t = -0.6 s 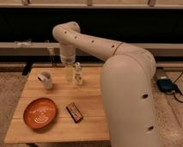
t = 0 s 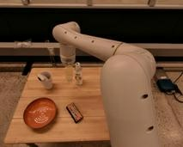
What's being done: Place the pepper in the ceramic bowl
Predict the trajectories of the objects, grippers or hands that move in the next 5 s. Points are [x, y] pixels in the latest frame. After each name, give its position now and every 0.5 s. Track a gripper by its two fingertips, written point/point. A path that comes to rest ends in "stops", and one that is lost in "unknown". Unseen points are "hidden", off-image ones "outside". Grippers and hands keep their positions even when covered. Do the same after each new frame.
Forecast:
dark red pepper: hidden hidden hidden hidden hidden [116, 120] [116, 120] [116, 121] [116, 123] [117, 124] [116, 124]
robot's right gripper: [69, 82]/[66, 67] [69, 82]/[66, 67] [69, 82]/[66, 67] [69, 82]/[66, 67] [70, 83]/[67, 68] [74, 94]/[74, 79] [82, 114]/[87, 98] [93, 125]/[101, 111] [102, 129]/[113, 117] [105, 128]/[116, 116] [105, 130]/[115, 116]

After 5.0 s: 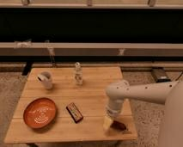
dark red pepper: [116, 124] [115, 126] [112, 122] [104, 109] [88, 93] [69, 81] [53, 75] [52, 75] [48, 78] [35, 91] [22, 110]
robot's right gripper: [105, 130]/[115, 116] [107, 129]/[112, 121] [109, 122]/[109, 121] [101, 107]/[102, 105] [83, 92]/[83, 91] [64, 80]/[64, 79] [48, 74]/[48, 73] [48, 74]/[48, 73] [44, 77]/[44, 76] [28, 93]/[28, 91] [18, 117]/[13, 109]

